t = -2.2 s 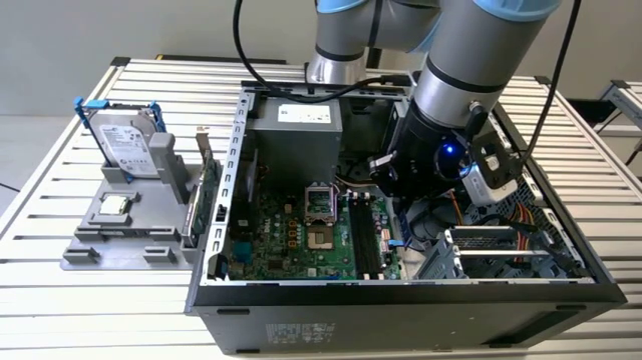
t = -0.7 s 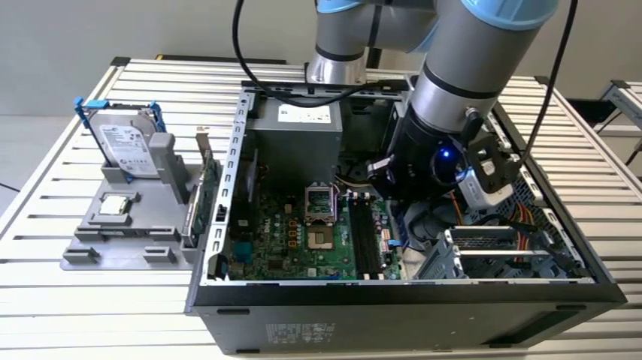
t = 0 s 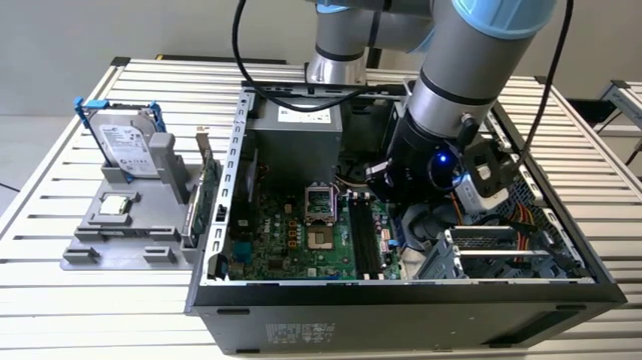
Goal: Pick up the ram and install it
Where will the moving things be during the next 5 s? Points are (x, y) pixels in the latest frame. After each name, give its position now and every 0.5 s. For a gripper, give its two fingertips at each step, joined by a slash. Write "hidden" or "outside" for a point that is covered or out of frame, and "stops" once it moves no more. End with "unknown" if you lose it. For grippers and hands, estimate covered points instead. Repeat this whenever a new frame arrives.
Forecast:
RAM stick: (396, 217) (394, 218) (393, 220) (391, 221) (389, 223) (387, 224) (386, 226) (384, 228) (383, 230) stops
gripper: (396, 214)/(396, 214) (394, 215)/(394, 215) (393, 216)/(393, 216) (391, 218)/(391, 218) (388, 220)/(388, 220) (386, 222)/(386, 222) (385, 223)/(385, 223) (383, 225)/(383, 225) (383, 228)/(383, 228) stops

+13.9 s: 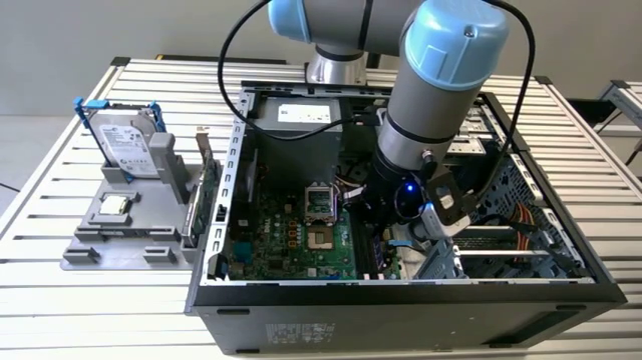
gripper: (375, 233)/(375, 233) (375, 233)/(375, 233) (404, 229)/(350, 228) (405, 228)/(350, 228) (406, 224)/(351, 223) (408, 221)/(352, 220) (409, 218)/(352, 217) (409, 217)/(352, 216) (379, 222)/(379, 222) stops

